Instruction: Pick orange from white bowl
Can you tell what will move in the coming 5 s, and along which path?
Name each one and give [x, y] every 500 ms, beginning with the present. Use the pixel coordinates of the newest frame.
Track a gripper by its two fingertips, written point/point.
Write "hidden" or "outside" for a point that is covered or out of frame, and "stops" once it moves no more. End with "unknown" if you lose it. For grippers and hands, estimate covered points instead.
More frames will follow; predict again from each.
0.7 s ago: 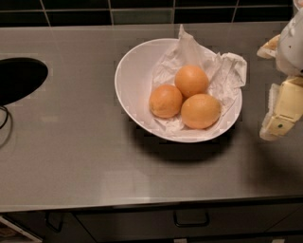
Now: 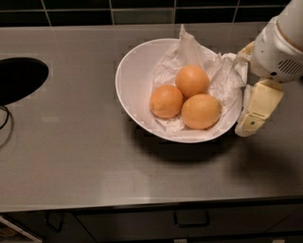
robot gripper: [240, 133]/[237, 57] [232, 131]/[226, 60] [224, 130]/[214, 63] [220, 129]/[216, 71] [215, 126]/[215, 82] [213, 127]/[214, 81] [210, 129]/[213, 79] [208, 130]/[213, 79] [206, 127]/[213, 80] [201, 125]/[210, 83] [196, 125]/[205, 88]

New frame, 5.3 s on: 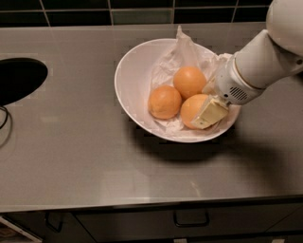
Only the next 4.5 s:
large orange: [200, 112] [200, 112] [200, 112] [199, 112] [198, 112] [198, 113] [198, 113] [200, 102] [202, 94] [204, 82]
robot gripper: [194, 125]/[203, 92] [194, 127]/[204, 93] [191, 129]/[202, 97] [189, 129]/[200, 98] [187, 129]/[197, 100] [187, 129]/[196, 101] [187, 130]/[196, 101] [189, 121]/[198, 90] [192, 114]/[201, 80] [194, 105]/[204, 67]

